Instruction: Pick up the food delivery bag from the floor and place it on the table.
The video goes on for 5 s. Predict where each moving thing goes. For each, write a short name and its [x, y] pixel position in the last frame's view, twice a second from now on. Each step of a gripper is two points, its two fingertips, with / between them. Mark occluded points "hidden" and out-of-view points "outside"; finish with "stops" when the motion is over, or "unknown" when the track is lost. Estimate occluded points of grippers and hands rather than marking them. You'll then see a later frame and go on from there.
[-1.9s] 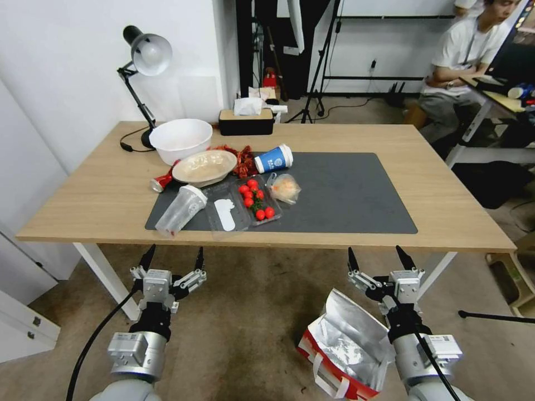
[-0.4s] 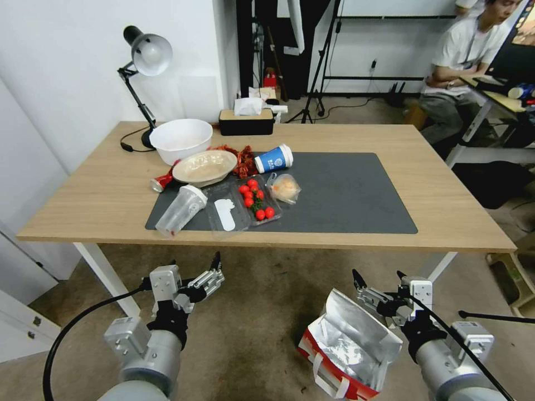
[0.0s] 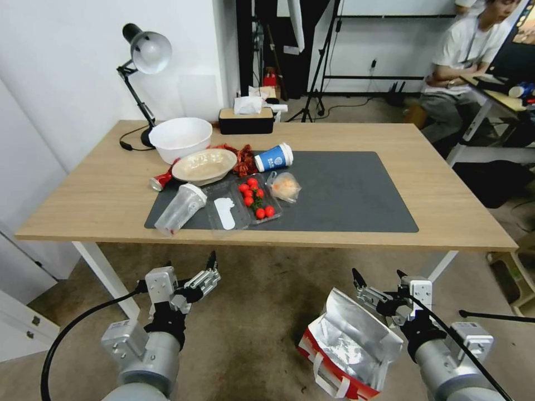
red and white insulated delivery bag: [349, 347] [351, 344] [353, 343] [354, 341] [355, 340] [356, 338] [357, 337] [359, 335] [361, 334] [362, 332] [364, 330]
robot's right gripper: [397, 271]/[354, 270] [395, 267]/[352, 265] [398, 266]/[355, 264] [400, 267]/[356, 266] [401, 262]/[358, 261] [400, 260]/[358, 259] [397, 262]/[355, 261] stops

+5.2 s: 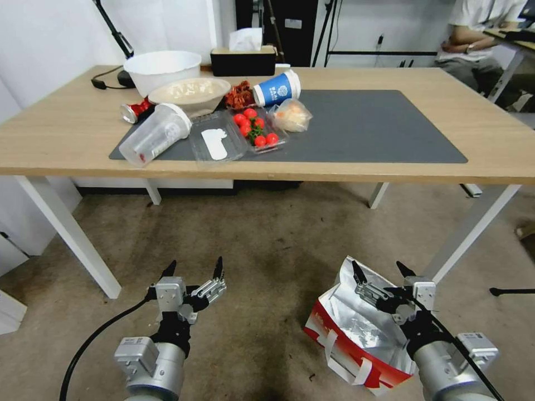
red and white insulated delivery bag: [365, 329] [367, 327] [370, 324] [372, 322] [375, 320] [377, 317] stops
robot's right gripper: [398, 263]/[355, 262] [399, 263]/[356, 264] [400, 264]/[356, 264] [400, 265]/[357, 265] [400, 266]/[357, 266] [400, 265]/[357, 265] [400, 265]/[357, 265] [399, 267]/[357, 267] [431, 245]/[401, 270] [444, 260]/[422, 285] [433, 273]/[416, 296]

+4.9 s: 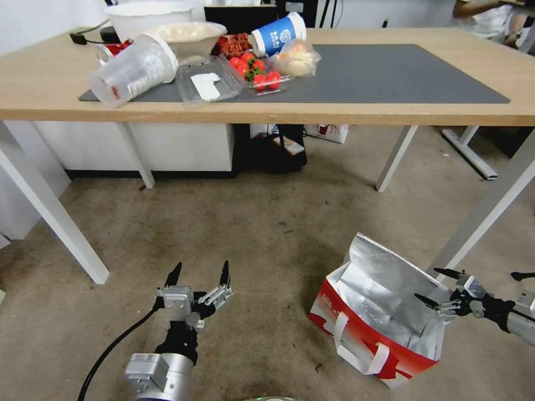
red and white insulated delivery bag: [380, 314] [381, 314] [380, 314] [373, 323] [357, 337] [336, 340] [313, 344] [319, 348] [318, 349] [314, 349] [311, 350]
robot's left gripper: [183, 263]/[228, 262] [181, 263]/[227, 262] [180, 261]/[226, 260] [179, 258]/[224, 257] [176, 258]/[222, 256] [171, 258]/[217, 255] [167, 257]/[213, 253] stops
robot's right gripper: [435, 271]/[416, 295] [429, 282]/[420, 294] [426, 288]/[426, 288] [413, 281]/[413, 281] [383, 261]/[383, 261] [360, 251]/[359, 251] [347, 260]/[347, 260] [340, 266]/[340, 266] [338, 269]/[338, 269] [335, 271]/[335, 271] [334, 273]/[334, 273]

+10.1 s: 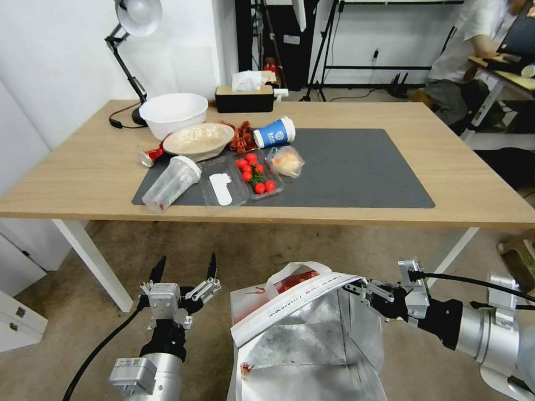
red and white insulated delivery bag: [307, 352] [306, 353] [306, 353] [306, 353] [306, 353] [308, 350] [329, 331] [346, 313] [364, 280] [372, 211] [386, 170]
robot's left gripper: [167, 257]/[215, 254] [167, 257]/[214, 254] [167, 257]/[215, 254] [168, 257]/[215, 255] [166, 256]/[214, 254] [163, 255]/[211, 253] [161, 253]/[209, 250] [160, 253]/[208, 250] [157, 254]/[205, 250] stops
robot's right gripper: [333, 277]/[333, 277] [332, 278]/[332, 278] [333, 279]/[332, 279] [332, 280]/[332, 280] [332, 280]/[332, 280] [335, 275]/[335, 275] [354, 245]/[354, 245] [379, 229]/[379, 229] [406, 175]/[406, 174] [442, 90]/[442, 90] [476, 120]/[476, 120]

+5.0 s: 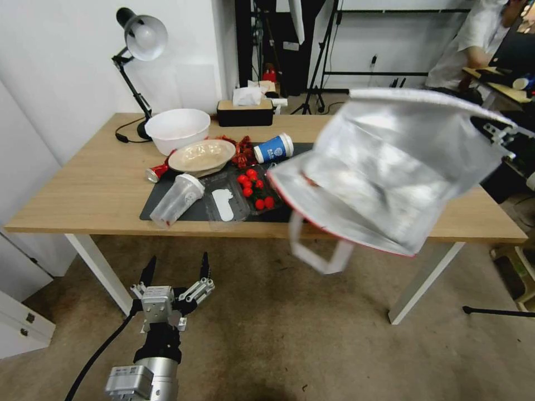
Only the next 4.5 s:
red and white insulated delivery bag: [386, 170] [405, 164] [412, 162] [407, 159] [400, 155] [394, 153] [390, 153] [392, 155] [397, 157] [402, 156]
robot's left gripper: [158, 257]/[207, 253] [157, 259]/[207, 255] [157, 261]/[207, 257] [156, 262]/[206, 258] [156, 264]/[206, 260] [155, 267]/[205, 262] stops
robot's right gripper: [476, 120]/[476, 120] [488, 148]/[487, 147] [483, 155]/[482, 155] [482, 142]/[482, 142] [475, 130]/[475, 130] [466, 122]/[466, 122] [462, 125]/[462, 125] [467, 123]/[461, 111] [487, 119]/[462, 95] [514, 87]/[476, 69]

